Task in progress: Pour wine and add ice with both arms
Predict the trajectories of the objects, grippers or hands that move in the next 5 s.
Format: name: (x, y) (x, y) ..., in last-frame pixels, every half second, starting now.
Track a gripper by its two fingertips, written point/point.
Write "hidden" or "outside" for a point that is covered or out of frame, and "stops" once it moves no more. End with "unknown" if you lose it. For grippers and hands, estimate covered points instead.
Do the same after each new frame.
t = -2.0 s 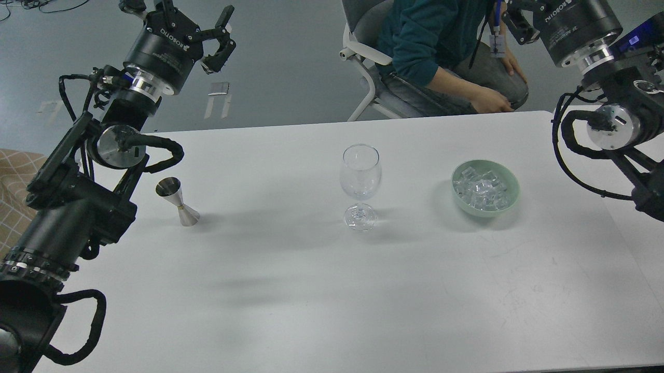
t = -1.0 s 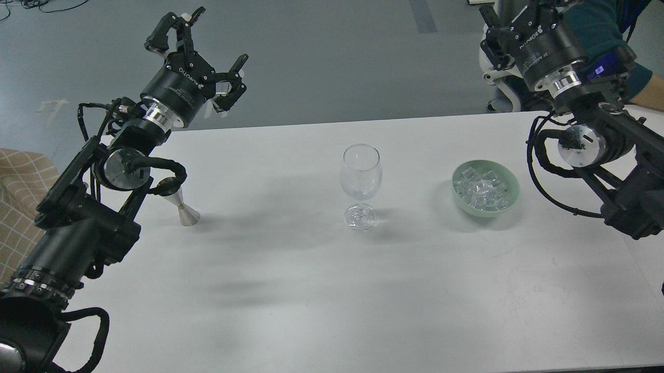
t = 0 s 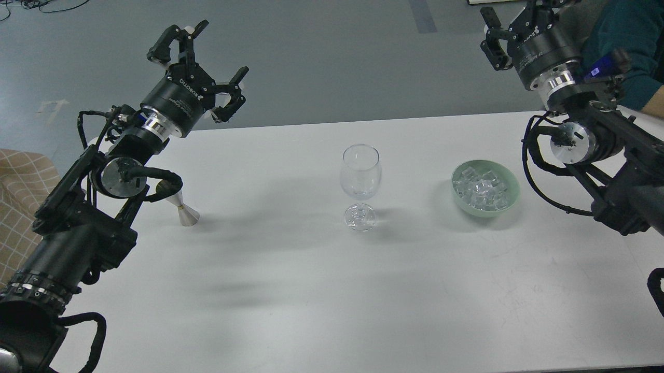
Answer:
metal jigger: (178, 201) (178, 201) (178, 201) (178, 201) (178, 201) (178, 201) (178, 201) (179, 201) (180, 196) (182, 189) (189, 163)
robot's left gripper: (204, 25)/(242, 67) (207, 25)/(244, 68) (200, 25)/(236, 68) (127, 51)/(173, 91) (121, 160)/(169, 181) (155, 205)/(199, 216) (158, 198)/(200, 207) (169, 187)/(200, 194) (175, 186)/(190, 190) (181, 188)/(186, 189) (185, 157)/(190, 158)
robot's right gripper: outside/(487, 11) outside/(463, 32) outside/(464, 30) outside/(464, 34) outside/(459, 40) outside/(461, 45) outside/(461, 46) (491, 1)/(461, 49) (492, 3)/(462, 50) stops

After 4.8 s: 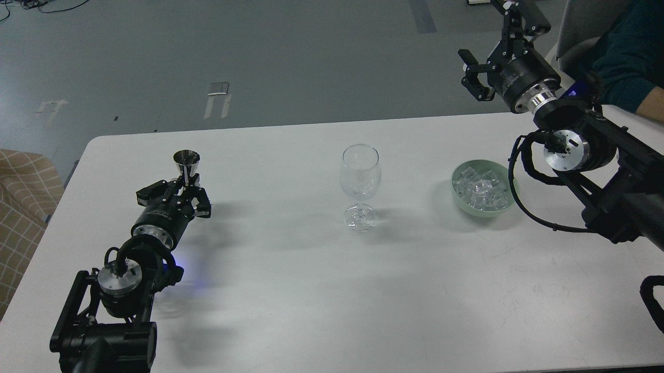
metal jigger: (187, 175) (194, 142) (246, 130) (283, 127) (307, 128) (322, 131) (332, 137) (334, 138) (330, 134) (329, 136) (317, 126)
robot's left gripper: (188, 172)/(192, 173) (197, 141)/(202, 143) (247, 129)/(252, 131) (284, 127)/(289, 130) (305, 124)/(309, 129) (316, 128)/(320, 133) (324, 129)/(328, 134) (329, 133)/(332, 139) (325, 127)/(328, 132) (327, 125)/(329, 131) (317, 117)/(317, 123)
robot's right gripper: (493, 4)/(463, 51) (492, 15)/(462, 61) (493, 22)/(463, 67) (492, 30)/(463, 74) (490, 32)/(462, 76) (491, 34)/(463, 78) (489, 35)/(461, 79) (489, 38)/(461, 81) (488, 38)/(461, 81) (488, 41)/(460, 84) (486, 44)/(459, 86)

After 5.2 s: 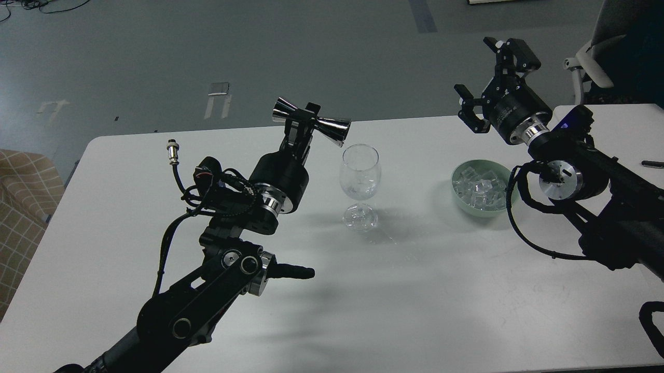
metal jigger: (311, 122) (303, 106) (209, 117) (194, 179) (194, 183) (195, 187) stops
robot's left gripper: (314, 106)/(313, 112) (294, 93)/(298, 101) (203, 122)/(215, 127) (187, 170)/(206, 177) (186, 171)/(206, 178) (184, 173)/(207, 181) (176, 173)/(213, 186) (178, 186)/(218, 202) (139, 215)/(179, 236) (57, 118)/(103, 153) (83, 8)/(125, 55)
robot's right gripper: (486, 43)/(459, 86) (487, 44)/(459, 86) (485, 43)/(458, 86) (485, 45)/(457, 88) (482, 46)/(455, 88) (481, 46)/(455, 88) (481, 46)/(454, 89) (481, 47)/(454, 89) (482, 43)/(455, 86) (495, 33)/(471, 78) (515, 48)/(522, 81)

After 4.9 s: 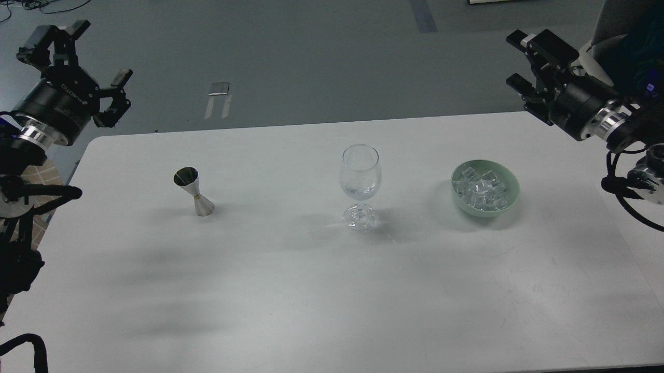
clear ice cube: (474, 185) (474, 185) (474, 185) (474, 185) (474, 185) (474, 186) (473, 187) (471, 188) (475, 182) (487, 132) (429, 79)
robot's left gripper: (83, 22)/(125, 68) outside/(148, 42) (125, 3)/(167, 50) (124, 2)/(167, 49) (127, 2)/(169, 48) (132, 4)/(174, 50) (133, 4)/(176, 50) (134, 5)/(176, 50) (137, 5)/(179, 50) stops
robot's right gripper: (511, 40)/(510, 79) (500, 133)/(532, 133) (496, 157)/(518, 157) (479, 175)/(501, 173) (473, 177)/(493, 175) (474, 183)/(492, 180) (469, 183)/(485, 180) (468, 185)/(481, 183) (472, 188)/(473, 188) (501, 128)/(503, 128) (415, 65)/(417, 64)

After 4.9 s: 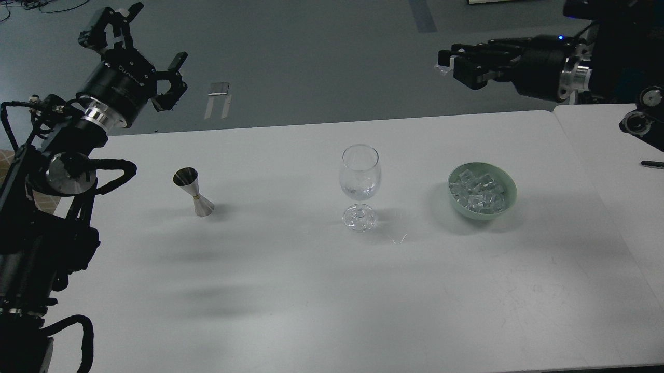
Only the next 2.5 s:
clear ice cube: (443, 68) (361, 128) (358, 141) (355, 153) (357, 180) (359, 189)
robot's left gripper: (140, 6)/(182, 51) (147, 8)/(188, 53) (157, 13)/(196, 58) stops
robot's right gripper: (443, 60)/(445, 60) (360, 119)/(361, 117) (359, 146)/(361, 143) (352, 151)/(359, 142) (350, 153)/(363, 136) (357, 49)/(386, 45)

